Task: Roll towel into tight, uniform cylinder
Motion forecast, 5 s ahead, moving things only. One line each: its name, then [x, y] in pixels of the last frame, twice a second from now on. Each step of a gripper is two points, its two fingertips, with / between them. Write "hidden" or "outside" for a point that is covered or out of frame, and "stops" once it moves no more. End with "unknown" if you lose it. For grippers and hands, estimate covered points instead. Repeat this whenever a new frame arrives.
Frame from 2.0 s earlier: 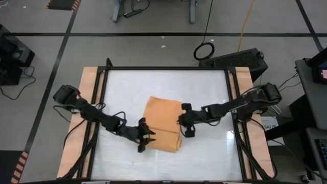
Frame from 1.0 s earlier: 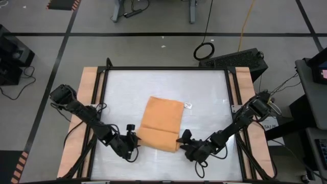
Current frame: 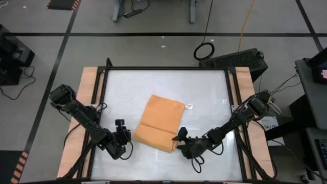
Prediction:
robot's left gripper: [130, 130]/[130, 136] [138, 133]/[138, 139] [142, 142]/[141, 148] [136, 146]/[136, 152] [139, 146]/[138, 155] [143, 141]/[140, 152] [144, 147]/[141, 159] [146, 144]/[144, 155] [148, 142]/[147, 153] [148, 147]/[148, 150] [148, 148]/[148, 150]
robot's right gripper: [176, 146]/[172, 139] [174, 145]/[170, 138] [178, 144]/[175, 137] [182, 146]/[177, 139] [182, 151]/[177, 141] [182, 154]/[177, 143] [180, 160]/[178, 147] [177, 161]/[175, 146] [174, 155]/[175, 141] [174, 147]/[174, 144] [173, 146]/[173, 145]

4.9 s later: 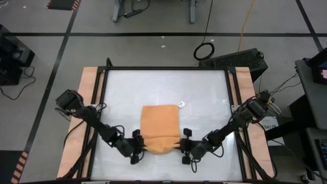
orange towel: [160, 129] [161, 129] [161, 135] [161, 132] [160, 130] [160, 129] [160, 129] [160, 128] [160, 128] [161, 128] [163, 126]
robot's left gripper: [148, 148]/[148, 150] [149, 148]/[149, 149] [148, 150]/[148, 152] [147, 146]/[147, 147] [146, 143]/[147, 144] [147, 143]/[147, 144] [147, 143]/[147, 144] [148, 140]/[148, 142] [141, 134]/[143, 143] [139, 126]/[140, 137] [144, 125]/[145, 131]
robot's right gripper: [173, 146]/[173, 145] [175, 145]/[175, 144] [177, 152]/[177, 151] [175, 149]/[176, 148] [177, 147]/[178, 143] [178, 146]/[176, 138] [172, 143]/[171, 140] [171, 135]/[171, 135] stops

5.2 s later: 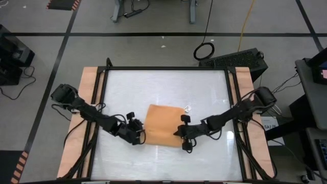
orange towel: [165, 126] [166, 126] [167, 125] [168, 127] [168, 127] [168, 127] [167, 129] [166, 132] [168, 135] [168, 137] [169, 140]
robot's left gripper: [143, 125]/[144, 130] [145, 122]/[147, 126] [144, 121]/[145, 126] [151, 127]/[151, 132] [154, 124]/[154, 128] [155, 122]/[156, 127] [151, 123]/[151, 127] [147, 134]/[147, 139] [153, 130]/[152, 135] [151, 134]/[151, 139] [150, 136]/[150, 141]
robot's right gripper: [174, 135]/[174, 135] [170, 137]/[170, 137] [173, 137]/[173, 137] [175, 137]/[175, 137] [179, 130]/[179, 130] [176, 146]/[176, 146] [176, 139]/[176, 139] [178, 143]/[178, 143] [179, 145]/[179, 145] [181, 144]/[181, 144] [177, 153]/[177, 153]

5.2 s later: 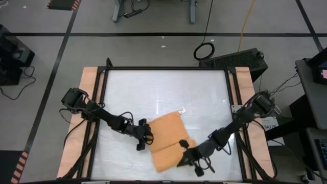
orange towel: [170, 142] [170, 142] [170, 142] [169, 141] [165, 138] [161, 132] [159, 127] [158, 128] [153, 128] [149, 127] [149, 127]
robot's left gripper: [150, 136]/[150, 141] [151, 136]/[150, 140] [149, 133]/[148, 139] [150, 148]/[148, 159] [159, 156]/[157, 167] [162, 154]/[161, 166] [160, 144]/[162, 156] [156, 149]/[156, 150] [150, 147]/[150, 148] [147, 147]/[147, 148] [147, 147]/[147, 148]
robot's right gripper: [177, 166]/[177, 166] [169, 175]/[169, 175] [179, 166]/[178, 164] [185, 163]/[183, 153] [180, 155]/[178, 144] [176, 145]/[175, 137] [173, 141]/[173, 137] [180, 139]/[179, 132] [181, 151]/[177, 140] [173, 145]/[169, 133] [173, 144]/[168, 132]

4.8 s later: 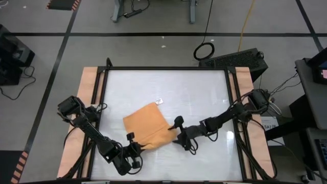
orange towel: [149, 127] [149, 126] [152, 125] [158, 129] [165, 136] [169, 144] stops
robot's left gripper: [147, 147]/[147, 148] [147, 147]/[147, 148] [145, 144]/[145, 145] [150, 141]/[150, 142] [152, 147]/[152, 148] [153, 153]/[153, 154] [153, 158]/[153, 159] [153, 156]/[153, 157] stops
robot's right gripper: [172, 141]/[168, 130] [171, 142]/[167, 131] [169, 136]/[168, 134] [179, 143]/[179, 142] [180, 153]/[180, 152] [181, 159]/[181, 158] [184, 166]/[184, 165] [185, 164]/[185, 163] [188, 154]/[187, 145] [187, 171]/[184, 156] [180, 166]/[178, 153]

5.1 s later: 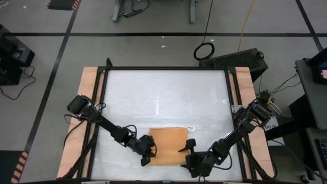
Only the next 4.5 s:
robot's left gripper: [154, 154]/[154, 155] [154, 154]/[154, 155] [156, 153]/[156, 156] [149, 148]/[149, 157] [150, 151]/[149, 163] [152, 153]/[150, 168] [153, 147]/[153, 160] [153, 155]/[152, 156] stops
robot's right gripper: [180, 165]/[179, 151] [181, 165]/[179, 152] [181, 164]/[180, 153] [181, 160]/[180, 156] [181, 158]/[180, 156] [181, 158]/[180, 156] [181, 158]/[180, 156] [182, 157]/[182, 155] [183, 160]/[183, 158] [186, 161]/[185, 159]

